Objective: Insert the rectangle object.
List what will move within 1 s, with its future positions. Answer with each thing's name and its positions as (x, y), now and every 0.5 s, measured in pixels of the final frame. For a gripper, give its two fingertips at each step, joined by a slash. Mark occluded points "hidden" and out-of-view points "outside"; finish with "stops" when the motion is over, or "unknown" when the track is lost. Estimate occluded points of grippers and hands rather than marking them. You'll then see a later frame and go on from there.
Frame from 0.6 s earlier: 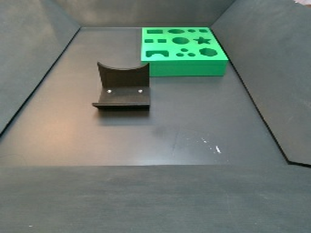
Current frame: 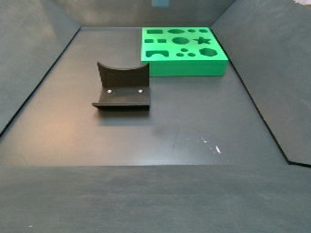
blue rectangular block: (160, 2) (152, 8) (154, 14)
robot gripper: outside (142, 1)/(162, 1) (144, 11)/(164, 10)

